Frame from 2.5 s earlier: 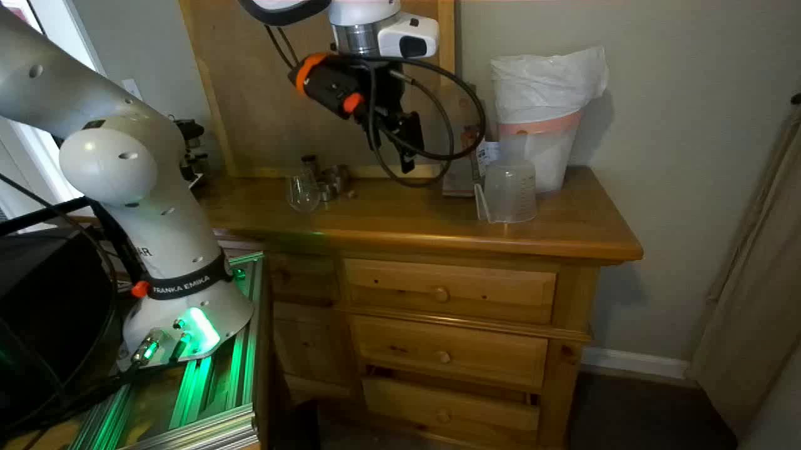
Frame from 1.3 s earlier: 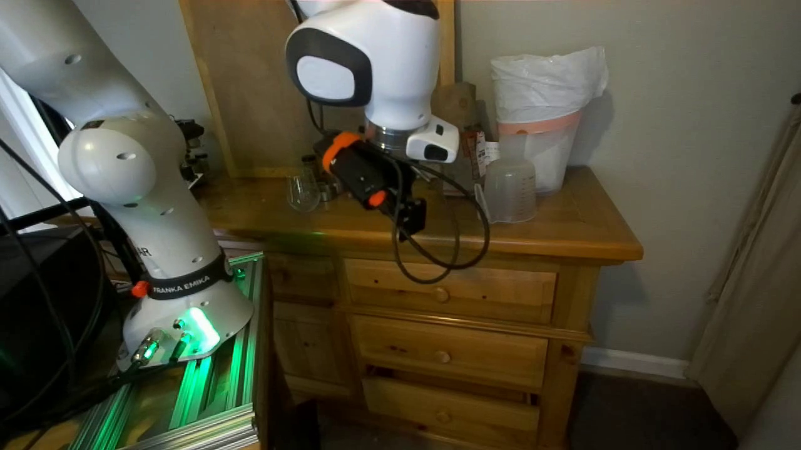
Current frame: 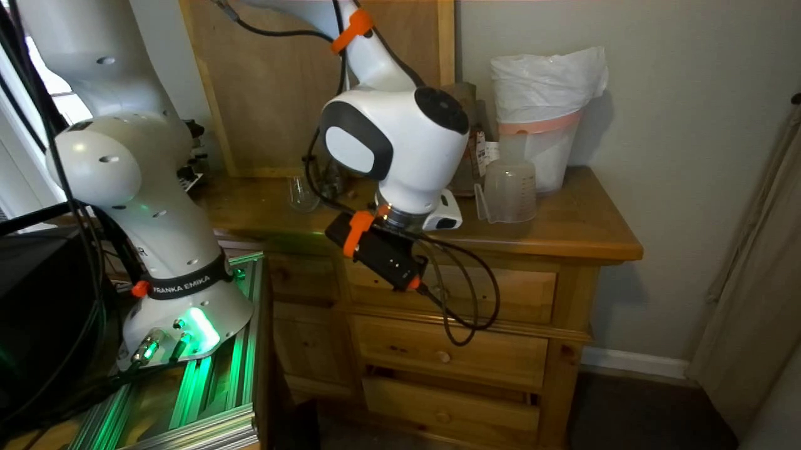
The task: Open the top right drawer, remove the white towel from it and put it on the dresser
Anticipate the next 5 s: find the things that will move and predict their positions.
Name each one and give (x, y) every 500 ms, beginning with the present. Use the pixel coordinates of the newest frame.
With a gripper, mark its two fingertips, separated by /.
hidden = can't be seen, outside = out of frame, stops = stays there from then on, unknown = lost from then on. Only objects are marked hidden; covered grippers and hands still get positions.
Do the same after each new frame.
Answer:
gripper: (395, 289)/(358, 262) (383, 293)/(348, 271) (399, 293)/(363, 278) (398, 293)/(363, 279) (404, 286)/(368, 277) (424, 289)/(389, 280) (431, 296)/(397, 287) (439, 298)/(405, 291) (448, 298)/(414, 291) (450, 299)/(417, 291) (446, 296)/(424, 291)

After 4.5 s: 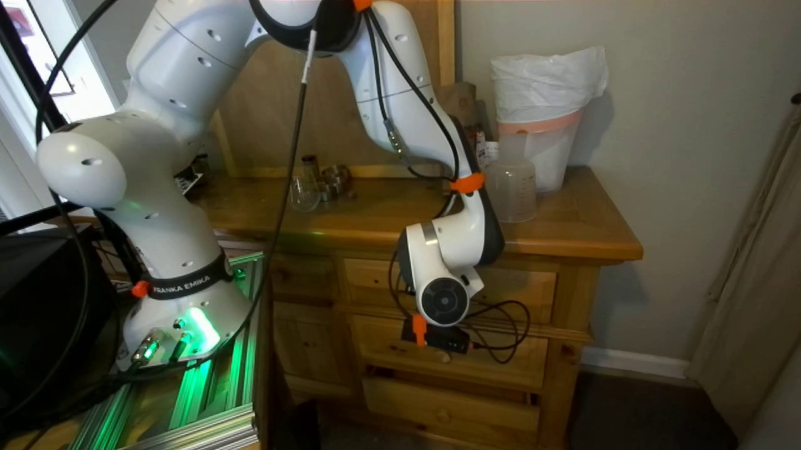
wooden drawer with round knob: (447, 289) (447, 289) (447, 289) (447, 289) (446, 293) (446, 300) (445, 307) (444, 312) stops
gripper: (450, 298)/(417, 291) (446, 296)/(425, 292) (446, 296)/(429, 292) (446, 297)/(429, 293) (445, 303)/(427, 299) (441, 317)/(423, 312) (438, 330)/(419, 325) (437, 341)/(416, 336) (436, 346)/(416, 340) (458, 349)/(421, 340) (459, 326)/(416, 318)

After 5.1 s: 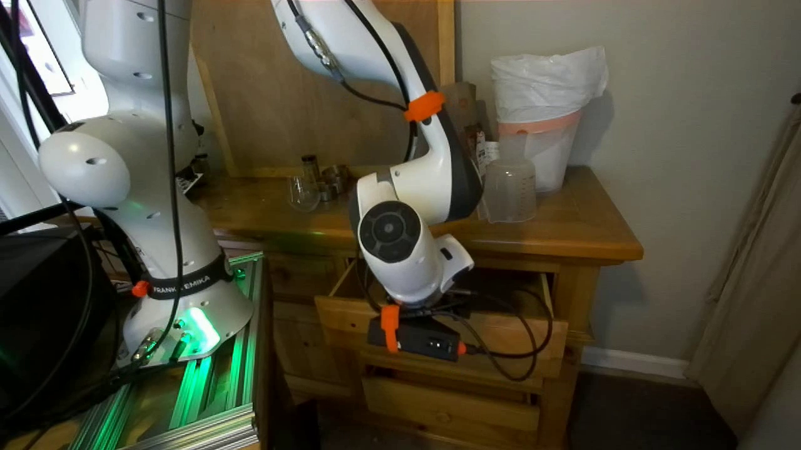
gripper: (453, 317)/(410, 310) (440, 288)/(399, 288) (426, 277)/(387, 277) (420, 278)/(382, 279) (415, 284)/(379, 284) (420, 296)/(384, 295) (420, 306)/(384, 303) (422, 311)/(387, 309) (426, 315)/(391, 313) (427, 322)/(391, 320) (421, 327)/(400, 326)

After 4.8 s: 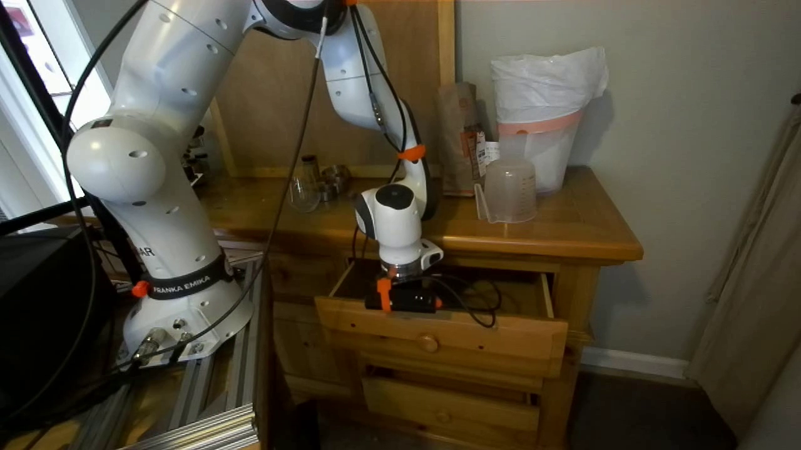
white towel: hidden hidden hidden (408, 312) (414, 305) (414, 297) (416, 284) (416, 278) (421, 265) (424, 241) (420, 228)
gripper: (424, 326)/(396, 325) (416, 328)/(406, 327) (412, 323)/(410, 323) (415, 303)/(413, 303) (416, 284)/(414, 285) (411, 267)/(409, 267) (408, 242)/(407, 242) (407, 234)/(405, 235) (411, 220)/(409, 222) (412, 190)/(411, 192) (406, 175)/(404, 177)

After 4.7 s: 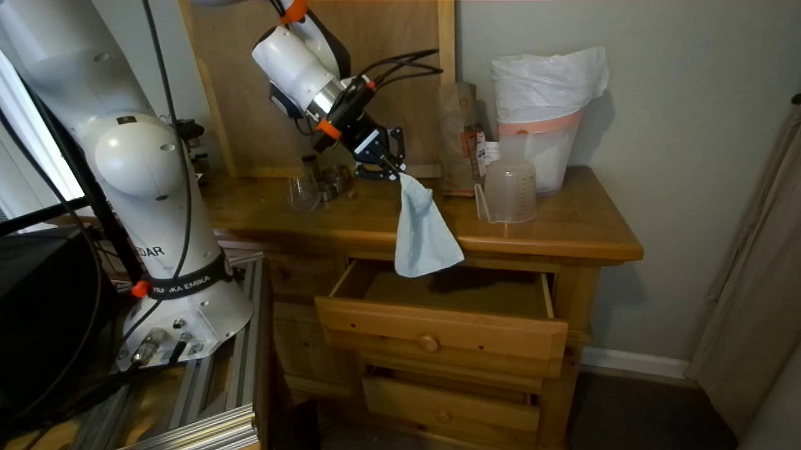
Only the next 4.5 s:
white towel: (423, 233) (417, 224) (408, 215) (399, 208) (390, 203) (383, 199) (386, 207) stops
gripper: (410, 180)/(408, 182) (402, 173)/(400, 174) (395, 161)/(393, 162) (387, 164)/(385, 165) (379, 159)/(377, 160) (380, 153)/(375, 157) (388, 142)/(366, 157) (396, 145)/(364, 165) (397, 146)/(365, 166) (399, 160)/(366, 179)

